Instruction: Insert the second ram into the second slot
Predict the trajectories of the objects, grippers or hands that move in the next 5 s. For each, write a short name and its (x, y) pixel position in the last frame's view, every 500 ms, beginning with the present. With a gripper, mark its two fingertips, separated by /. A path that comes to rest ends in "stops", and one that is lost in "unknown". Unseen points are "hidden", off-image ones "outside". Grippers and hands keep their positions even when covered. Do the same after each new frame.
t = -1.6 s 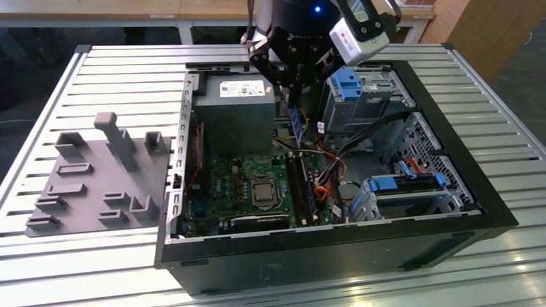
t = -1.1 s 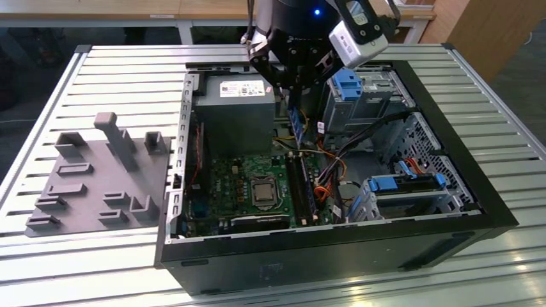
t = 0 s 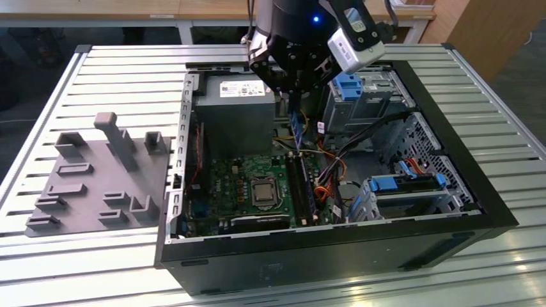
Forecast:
blue RAM stick: (293, 119) (293, 120) (293, 122) (293, 124) (293, 125) (293, 126) stops

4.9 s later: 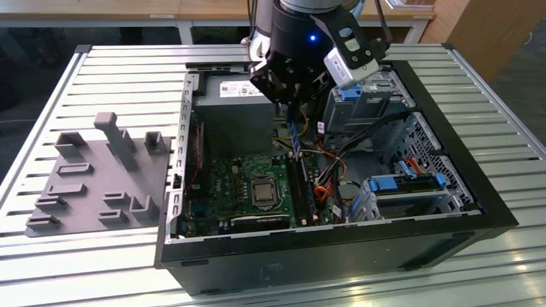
blue RAM stick: (293, 130) (293, 131) (293, 132) (293, 132) (293, 133) (293, 133) (293, 134) (293, 136) (293, 138) stops

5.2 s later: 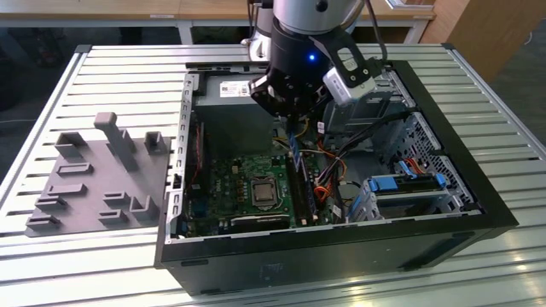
blue RAM stick: (293, 143) (293, 146) (293, 148) (293, 150) (293, 151) (293, 153) (293, 154) (293, 155) stops
gripper: (293, 130)/(291, 130) (293, 133)/(291, 133) (293, 135)/(291, 135) (293, 137)/(291, 137) (293, 138)/(291, 138) (293, 139)/(291, 139) (293, 140)/(291, 140) stops

